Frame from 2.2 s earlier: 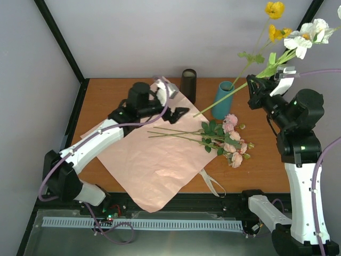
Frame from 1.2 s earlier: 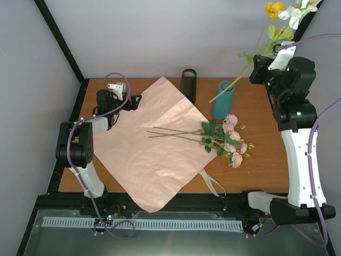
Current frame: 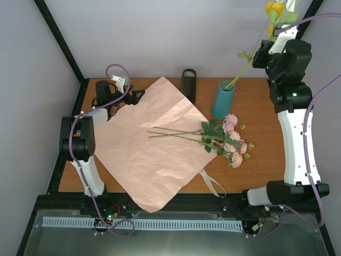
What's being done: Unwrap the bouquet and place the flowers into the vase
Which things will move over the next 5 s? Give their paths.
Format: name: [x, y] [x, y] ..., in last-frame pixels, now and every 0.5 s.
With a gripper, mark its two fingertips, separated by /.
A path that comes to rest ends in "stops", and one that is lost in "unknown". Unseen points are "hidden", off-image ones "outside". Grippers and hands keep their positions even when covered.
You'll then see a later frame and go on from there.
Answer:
white flower stem: [269, 36] [258, 40] [247, 44] [249, 48] [261, 50] [269, 48] stops
peach rose stem: [216, 147] [216, 147] [216, 147] [216, 147] [216, 147] [216, 147] [216, 147] [216, 147] [216, 144] [217, 135] [218, 122]
robot's left gripper: [132, 86]/[144, 91] [131, 82]/[142, 88] [141, 89]/[152, 98] [139, 100]/[151, 109] [142, 94]/[153, 102] [147, 95]/[157, 105] [176, 116]/[179, 132] [185, 136]/[186, 149] [186, 138]/[187, 144] [188, 136]/[188, 137] [186, 127]/[186, 128]
robot's right gripper: [263, 42]/[264, 42] [246, 48]/[265, 51] [245, 63]/[265, 69] [248, 80]/[268, 86] [247, 87]/[267, 93] [240, 99]/[259, 104] [241, 106]/[259, 111] [241, 110]/[260, 115] [242, 113]/[261, 118] [243, 113]/[262, 118] [245, 115]/[265, 118]

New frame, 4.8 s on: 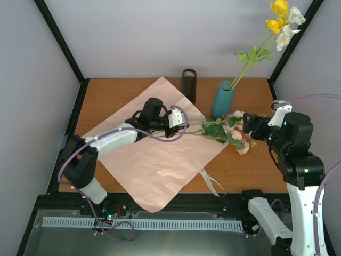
peach rose stem: [217, 124] [221, 118] [221, 94] [227, 76] [232, 58] [234, 49] [240, 45] [247, 36] [253, 29] [257, 28] [254, 36]
robot's left gripper: [189, 126]/[189, 127] [180, 127]/[180, 128] [180, 117]/[180, 117] [184, 99]/[184, 100] [191, 92]/[191, 93] [191, 91]/[192, 92] [191, 86]/[194, 95] [173, 75]/[184, 97] [168, 87]/[180, 107] [168, 90]/[180, 110] [170, 92]/[181, 112]
robot's right gripper: [245, 114]/[265, 118] [244, 117]/[264, 117] [235, 122]/[252, 111] [228, 100]/[238, 95] [204, 85]/[211, 79] [195, 77]/[196, 76] [201, 71]/[202, 70] [222, 52]/[223, 52] [243, 40]/[245, 40] [252, 41]/[253, 41] [241, 60]/[243, 60]

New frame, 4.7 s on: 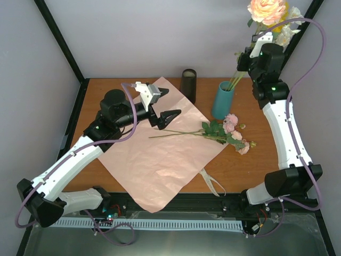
white flower stem: [269, 47] [269, 47] [269, 46] [268, 46] [267, 43] [265, 42] stops
yellow flower stem: [262, 37] [262, 37] [262, 37] [261, 36] [258, 35] [254, 35] stops
peach rose stem: [257, 30] [245, 44] [233, 61] [234, 76] [235, 91] [217, 73] [206, 63] stops
robot's left gripper: [169, 91]/[181, 111] [170, 92]/[181, 113] [169, 98]/[180, 117] [169, 103]/[181, 120] [171, 113]/[180, 129] [169, 115]/[179, 129] [170, 120]/[179, 134] [177, 127]/[182, 140] [189, 127]/[191, 137] [197, 130]/[197, 138] [197, 135]/[198, 139]
robot's right gripper: [247, 49]/[248, 49] [237, 65]/[242, 66] [231, 75]/[248, 80] [233, 81]/[256, 86] [234, 87]/[257, 93] [230, 62]/[251, 70] [232, 76]/[253, 83] [236, 105]/[256, 112] [234, 112]/[254, 119] [233, 114]/[254, 121] [233, 116]/[253, 122]

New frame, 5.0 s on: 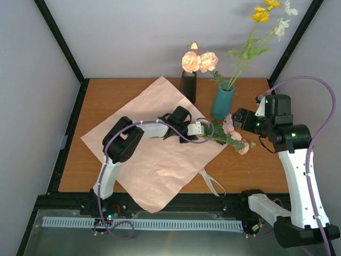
peach rose stem: [220, 139] [222, 140] [226, 143] [232, 133] [239, 110] [244, 86] [251, 80] [256, 73] [261, 64] [269, 44] [274, 28]
pink wrapping paper: [155, 145] [156, 153] [158, 157] stops
robot's left gripper: [197, 135]/[198, 139] [200, 140]/[200, 141] [203, 141]/[203, 142] [202, 136]/[202, 137] [205, 126]/[206, 127] [205, 113]/[205, 114] [213, 109]/[213, 110] [216, 109]/[217, 110] [213, 106]/[216, 119] [189, 103]/[201, 124] [177, 111]/[190, 130]
robot's right gripper: [233, 116]/[253, 122] [233, 117]/[253, 123] [236, 116]/[257, 122] [242, 114]/[264, 118] [240, 120]/[258, 114] [230, 119]/[242, 110] [225, 100]/[234, 96] [227, 92]/[228, 92] [233, 84]/[234, 84] [245, 64]/[246, 64] [267, 39]/[269, 39]

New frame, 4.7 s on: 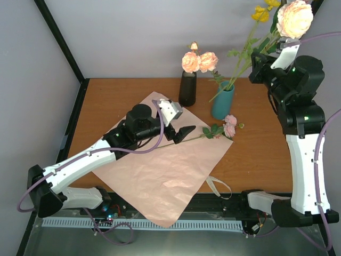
peach rose stem: [272, 37] [276, 23] [268, 27] [253, 40] [236, 51] stops
pink rose stem: [210, 133] [210, 133] [210, 133] [210, 133] [210, 133] [210, 133] [210, 133] [210, 132] [211, 131] [217, 122] [224, 105]
robot's left gripper: [182, 107]/[195, 127] [175, 112]/[189, 131] [171, 117]/[184, 135] [170, 119]/[184, 137] [170, 119]/[182, 137] [172, 116]/[182, 133] [177, 128]/[184, 141] [182, 138]/[185, 143] [186, 142]/[186, 143] [188, 134]/[188, 135] [191, 129]/[191, 129]
robot's right gripper: [254, 54]/[255, 54] [270, 29]/[272, 30] [264, 26]/[266, 26] [245, 57]/[246, 57] [231, 70]/[246, 73] [239, 73]/[263, 79] [248, 87]/[274, 93] [246, 97]/[272, 102] [247, 99]/[272, 103] [250, 103]/[276, 108] [247, 114]/[271, 109]

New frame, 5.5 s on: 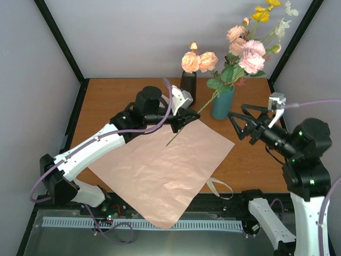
pink rose stem: [232, 79] [253, 81] [261, 79] [267, 76] [278, 54] [276, 34] [268, 27] [258, 48] [255, 56] [255, 58] [255, 60]
robot's left gripper: [199, 115]/[200, 116] [214, 121]/[214, 122] [219, 120]/[222, 127] [197, 113]/[211, 129] [158, 102]/[177, 113] [125, 107]/[145, 113] [121, 114]/[142, 119] [120, 115]/[140, 120] [120, 116]/[141, 121] [117, 116]/[138, 121] [102, 129]/[122, 129]
robot's right gripper: [229, 112]/[242, 105] [225, 96]/[232, 94] [235, 97]/[235, 97] [239, 96]/[240, 96] [253, 76]/[254, 76] [263, 44]/[264, 44] [259, 31]/[260, 31] [242, 55]/[253, 58] [235, 72]/[256, 80] [235, 100]/[257, 105] [234, 125]/[256, 128]

